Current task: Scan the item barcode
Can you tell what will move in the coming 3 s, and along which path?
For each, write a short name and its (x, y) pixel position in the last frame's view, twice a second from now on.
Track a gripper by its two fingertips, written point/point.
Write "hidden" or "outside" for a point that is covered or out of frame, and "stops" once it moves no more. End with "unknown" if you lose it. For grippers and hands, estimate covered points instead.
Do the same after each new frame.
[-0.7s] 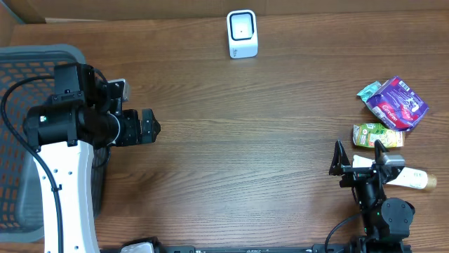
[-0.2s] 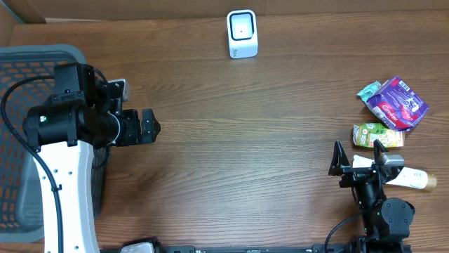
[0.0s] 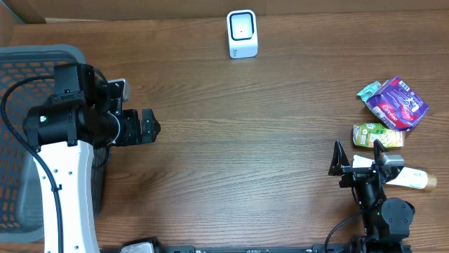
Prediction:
left gripper: (161, 128)/(156, 128) (107, 79)/(163, 88) (125, 119)/(174, 127) (135, 143)/(180, 150) stops

